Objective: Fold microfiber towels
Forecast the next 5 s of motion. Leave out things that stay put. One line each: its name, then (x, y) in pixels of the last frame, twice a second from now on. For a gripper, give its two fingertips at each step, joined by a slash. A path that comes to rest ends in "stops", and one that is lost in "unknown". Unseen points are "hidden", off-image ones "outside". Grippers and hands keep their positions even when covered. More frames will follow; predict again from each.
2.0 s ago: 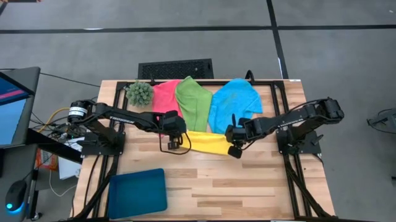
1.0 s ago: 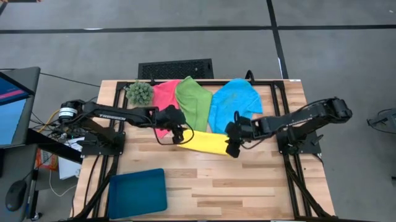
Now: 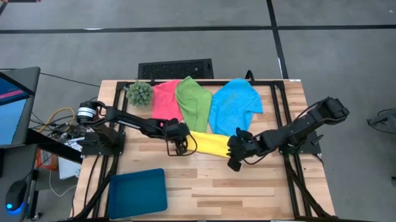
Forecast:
robot's left gripper: (187, 139)/(187, 139) (201, 137)/(201, 138) (207, 136)/(207, 136) (208, 138)/(208, 138) (207, 138)/(207, 138) (207, 138)/(207, 138) (206, 141)/(206, 141) (207, 146)/(207, 146) (208, 149)/(208, 149) stops
robot's right gripper: (227, 154)/(229, 150) (229, 158)/(230, 154) (228, 161)/(230, 156) (228, 162)/(229, 157) (231, 161)/(232, 155) (233, 160)/(234, 156) (233, 159)/(234, 157) (232, 159)/(232, 158) stops

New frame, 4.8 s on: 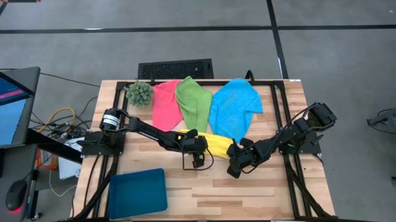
yellow towel: (205, 144) (204, 144) (201, 143) (197, 142) (194, 141) (194, 141) (193, 141) (193, 142) (194, 143) stops
robot's left gripper: (205, 150)/(205, 150) (205, 148)/(205, 148) (194, 143)/(194, 143) (190, 145)/(190, 145) (177, 132)/(177, 132) (172, 135)/(172, 135) (179, 138)/(179, 138) (189, 143)/(189, 143) (191, 142)/(191, 142) (176, 135)/(176, 135) (178, 138)/(178, 138)
robot's right gripper: (231, 159)/(231, 159) (229, 160)/(229, 160) (226, 160)/(226, 160) (213, 148)/(213, 147) (204, 143)/(204, 142) (198, 141)/(198, 141) (199, 144)/(199, 144) (202, 151)/(202, 151) (198, 143)/(198, 143) (192, 147)/(192, 147) (187, 151)/(187, 151)

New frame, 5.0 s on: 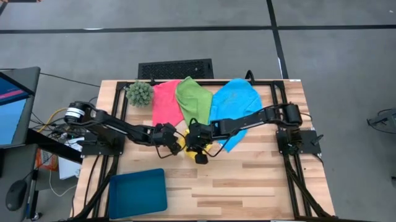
robot's left gripper: (178, 138)/(178, 138) (177, 139)/(177, 139) (174, 133)/(174, 133) (173, 131)/(173, 131) (172, 132)/(172, 132) (179, 136)/(179, 136) (192, 144)/(192, 144) (189, 139)/(189, 139) (186, 140)/(186, 140) (177, 130)/(181, 134) (179, 136)/(184, 143)
robot's right gripper: (187, 151)/(187, 151) (186, 144)/(186, 142) (190, 145)/(189, 138) (205, 158)/(203, 151) (199, 154)/(198, 148) (192, 138)/(192, 133) (206, 140)/(211, 137) (206, 151)/(214, 147) (203, 154)/(211, 150) (213, 161)/(220, 157) (220, 163)/(227, 160)

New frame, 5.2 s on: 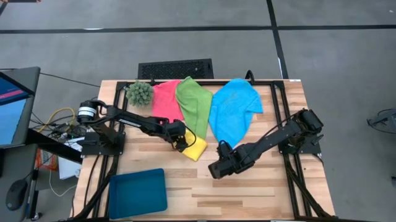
yellow towel: (191, 146) (192, 145) (178, 148) (150, 166) (127, 188) (126, 197) (129, 198) (127, 198) stops
robot's left gripper: (178, 138)/(184, 144) (184, 141)/(185, 142) (173, 142)/(173, 142) (143, 151)/(143, 151) (124, 182)/(124, 182) (131, 191)/(131, 192) (127, 191)/(127, 192) (125, 188)/(125, 192) (122, 184)/(123, 195) (131, 171)/(134, 179) (150, 144)/(155, 149)
robot's right gripper: (220, 165)/(227, 161) (222, 165)/(228, 162) (224, 158)/(229, 155) (223, 150)/(228, 147) (223, 150)/(228, 147) (223, 151)/(228, 149) (225, 155)/(229, 152) (225, 156)/(229, 152) (225, 155)/(229, 151) (222, 148)/(227, 144) (230, 120)/(234, 117)

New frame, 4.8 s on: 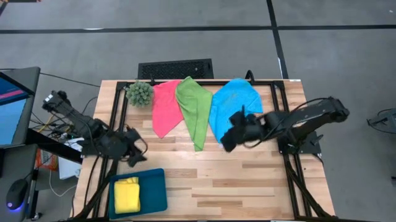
robot's left gripper: (143, 152)/(148, 158) (157, 136)/(163, 139) (158, 126)/(165, 128) (159, 120)/(166, 122) (165, 124)/(172, 128) (165, 126)/(172, 132) (157, 128)/(165, 134) (158, 132)/(163, 138) (161, 138)/(162, 138) (168, 131)/(168, 131) (167, 119)/(167, 119)
robot's right gripper: (225, 133)/(229, 129) (239, 111)/(243, 108) (245, 110)/(249, 106) (252, 104)/(256, 101) (263, 98)/(267, 95) (266, 99)/(270, 96) (266, 101)/(270, 97) (266, 100)/(270, 97) (266, 100)/(270, 97) (260, 99)/(264, 95) (241, 108)/(244, 103)

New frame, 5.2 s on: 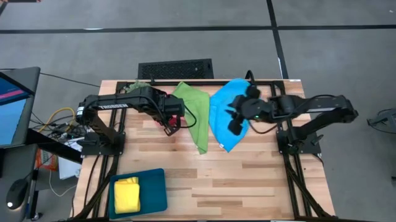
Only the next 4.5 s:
pink towel: (168, 113) (168, 115) (168, 115) (168, 115) (168, 115) (168, 115) (168, 115) (171, 115) (186, 117) (215, 126)
robot's left gripper: (167, 118)/(167, 118) (167, 116)/(167, 116) (167, 115)/(167, 115) (167, 116)/(167, 116) (167, 116)/(167, 116) (167, 116)/(167, 116) (167, 116)/(167, 116) (167, 116)/(167, 116) (172, 114)/(172, 114) (189, 123)/(189, 123)
robot's right gripper: (226, 110)/(228, 105) (196, 121)/(197, 115) (183, 123)/(184, 118) (178, 119)/(179, 115) (183, 121)/(183, 116) (179, 118)/(180, 114) (178, 122)/(179, 117) (182, 113)/(182, 112) (204, 94)/(204, 94) (243, 115)/(243, 115)

